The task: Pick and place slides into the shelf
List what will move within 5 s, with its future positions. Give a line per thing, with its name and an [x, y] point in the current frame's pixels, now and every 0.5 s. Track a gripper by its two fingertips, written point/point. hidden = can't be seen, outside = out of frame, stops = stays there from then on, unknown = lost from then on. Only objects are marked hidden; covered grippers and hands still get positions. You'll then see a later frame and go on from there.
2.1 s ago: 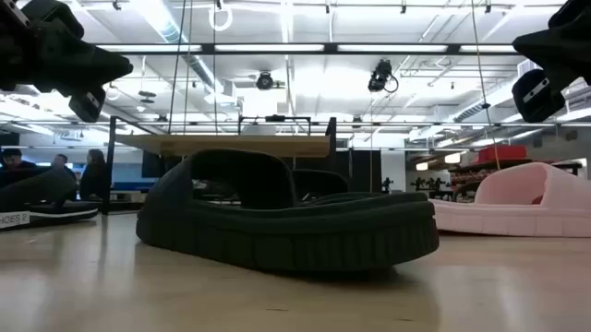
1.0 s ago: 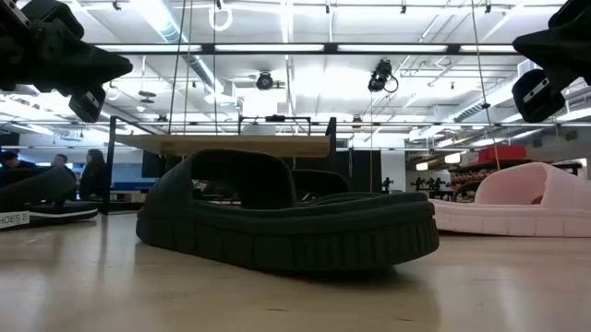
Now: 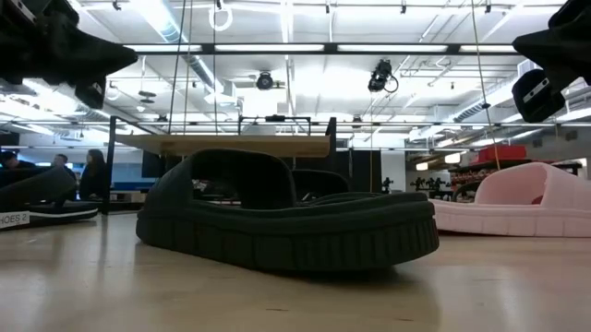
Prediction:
black slide sandal: [316, 203] [316, 203] [316, 203] [316, 203] [316, 203] [316, 203] [316, 203] [316, 203] [316, 203] [316, 203] [304, 165]
robot's left gripper: [137, 57]/[135, 54] [133, 22]/[130, 18] [145, 53]/[135, 45] [163, 51]/[156, 40] [170, 67]/[165, 56] [170, 65]/[166, 54] [169, 65]/[166, 55] [169, 67]/[166, 58] [166, 77]/[163, 69] [166, 77]/[163, 71] [176, 78]/[175, 72]
robot's right gripper: [517, 43]/[515, 45] [517, 43]/[515, 45] [488, 33]/[487, 35] outside outside outside outside [324, 58]/[324, 59] [305, 111]/[306, 111] [323, 157]/[321, 156] [307, 197]/[304, 180]

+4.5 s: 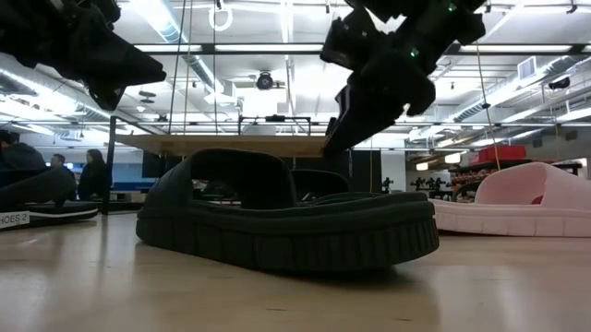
black slide sandal: [316, 203] [304, 165] [291, 127] [279, 89] [294, 97] [306, 107] [310, 118] [310, 121] [309, 125] hidden hidden
robot's left gripper: [166, 77]/[163, 71] [176, 78]/[175, 72] [185, 86]/[185, 81] [180, 86]/[180, 81] stops
robot's right gripper: [323, 157]/[321, 156] [307, 197]/[304, 180] [299, 182]/[299, 178] [275, 80]/[275, 80] [308, 73]/[309, 73] [315, 105]/[315, 105] [315, 113]/[317, 112] [311, 115]/[319, 111] [300, 108]/[309, 106] [277, 83]/[280, 83] [266, 133]/[259, 128]

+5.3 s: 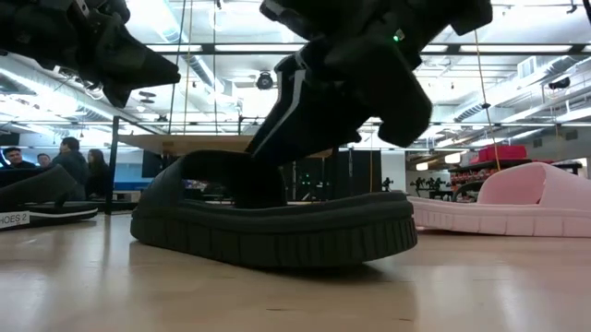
black slide sandal: [273, 213] [266, 180] [259, 106] [264, 42] [273, 80] [264, 113] [262, 120] [264, 122] stops
robot's left gripper: [180, 78]/[179, 71] [179, 82]/[178, 74] [177, 90]/[176, 82] [180, 79]/[180, 73] [179, 47]/[178, 43] [175, 41]/[174, 39] [169, 37]/[168, 36] [169, 38]/[168, 36] [166, 35]/[164, 33] [165, 34]/[164, 32] [160, 30]/[159, 29]
robot's right gripper: [253, 161]/[249, 152] [221, 180]/[222, 170] [223, 84]/[224, 83] [278, 36]/[279, 36] [274, 85]/[274, 85] [269, 112]/[269, 112] [265, 115]/[267, 114] [267, 118]/[275, 113] [266, 118]/[275, 115] [267, 122]/[277, 121] [274, 127]/[284, 125]

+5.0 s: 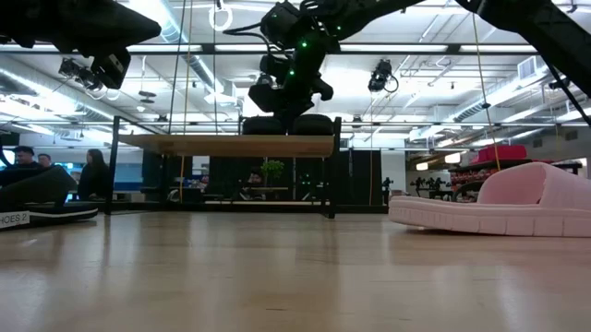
pink slide sandal: hidden hidden hidden hidden hidden hidden hidden hidden hidden [577, 101] [393, 35]
robot's left gripper: [160, 30]/[159, 29] [160, 31]/[159, 28] [161, 29]/[159, 26] [181, 20]/[180, 18] [191, 34]/[191, 32] [191, 34]/[191, 33] [191, 35]/[191, 33] [191, 36]/[191, 34] [191, 36]/[191, 34] [191, 36]/[191, 35] [189, 11]/[189, 10]
robot's right gripper: [274, 127]/[284, 125] [276, 76]/[285, 76] outside outside outside outside outside outside outside outside outside

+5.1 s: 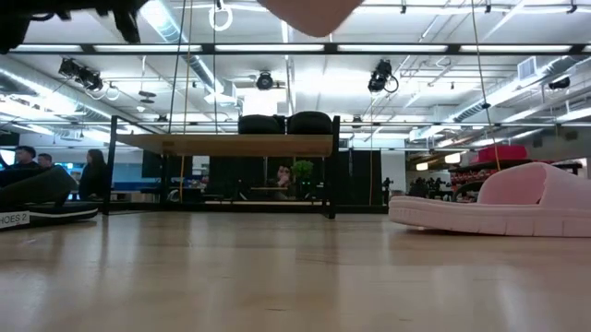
pink slide sandal: [311, 5] [253, 49] [230, 47] [212, 78] [223, 105] [224, 110] [218, 121] stops
robot's left gripper: outside outside outside outside outside outside outside outside outside outside [367, 74]/[366, 76]
robot's right gripper: outside [254, 36]/[254, 36] [235, 37]/[236, 37] [220, 68]/[221, 68] [228, 94]/[230, 93] [222, 94]/[230, 90] [220, 99]/[228, 96] [237, 64]/[245, 63] outside [548, 85]/[559, 89] outside

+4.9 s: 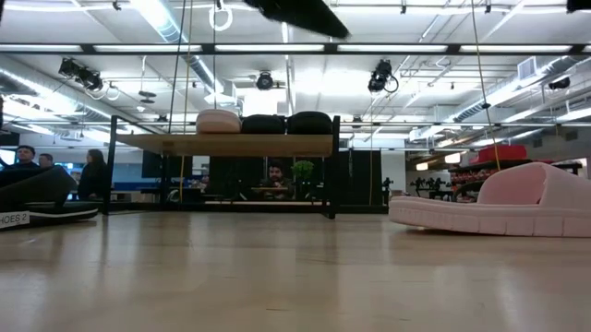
pink slide sandal: [506, 204] [506, 204] [506, 204] [506, 204] [506, 204] [509, 205] [493, 205] [416, 160] [319, 104] [232, 49] [220, 16]
robot's left gripper: [348, 38]/[347, 38] [384, 131]/[382, 136] [380, 162]/[366, 173] [404, 181]/[388, 205] [413, 187]/[402, 207] [418, 205]/[407, 226] [416, 214]/[415, 217] [370, 127]/[369, 128] [277, 51]/[276, 50] outside outside

